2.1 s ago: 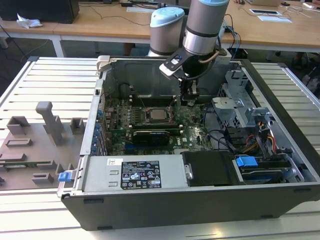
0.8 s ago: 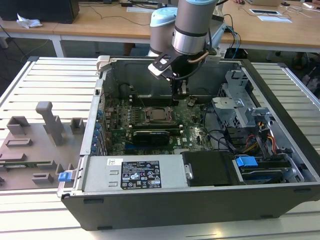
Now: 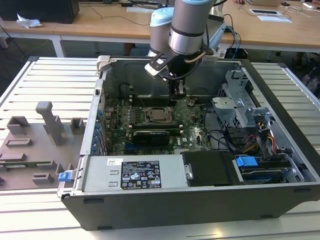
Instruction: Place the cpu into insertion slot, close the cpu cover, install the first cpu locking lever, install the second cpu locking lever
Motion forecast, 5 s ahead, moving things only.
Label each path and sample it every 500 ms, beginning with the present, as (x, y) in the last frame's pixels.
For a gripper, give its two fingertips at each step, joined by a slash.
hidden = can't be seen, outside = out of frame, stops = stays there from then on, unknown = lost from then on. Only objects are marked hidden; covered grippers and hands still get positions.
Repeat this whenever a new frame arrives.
metal cpu locking lever: (169, 103) (167, 103) (166, 103) (165, 103) (164, 103) (163, 103) (161, 104) (160, 104) (160, 105) (159, 107) (158, 108)
gripper: (172, 105)/(171, 105) (169, 105)/(169, 105) (166, 105)/(166, 105) (164, 105)/(164, 105) (161, 105)/(161, 105) (157, 105)/(157, 105) (155, 105)/(154, 105) (154, 107)/(154, 107) (153, 108)/(153, 108) (152, 111)/(152, 110) (150, 113)/(150, 112)

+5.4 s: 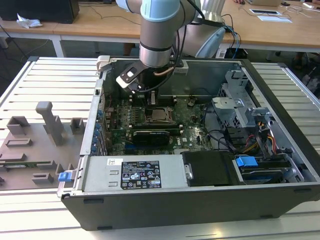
gripper: (149, 113)/(149, 113) (149, 114)/(149, 114) (152, 114)/(152, 114) (156, 113)/(156, 113) (161, 113)/(161, 113) (163, 112)/(163, 112) (164, 110)/(164, 110) (164, 107)/(164, 107) (165, 104)/(165, 104) (165, 101)/(165, 101) (165, 100)/(165, 99)

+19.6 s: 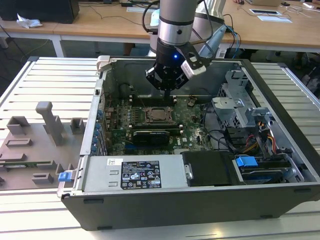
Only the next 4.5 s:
gripper: (165, 100)/(165, 100) (162, 100)/(162, 100) (158, 100)/(158, 100) (155, 100)/(154, 100) (151, 100)/(151, 100) (147, 100)/(146, 100) (143, 100)/(143, 100) (141, 100)/(141, 100) (138, 99)/(137, 99) (135, 97)/(134, 97)

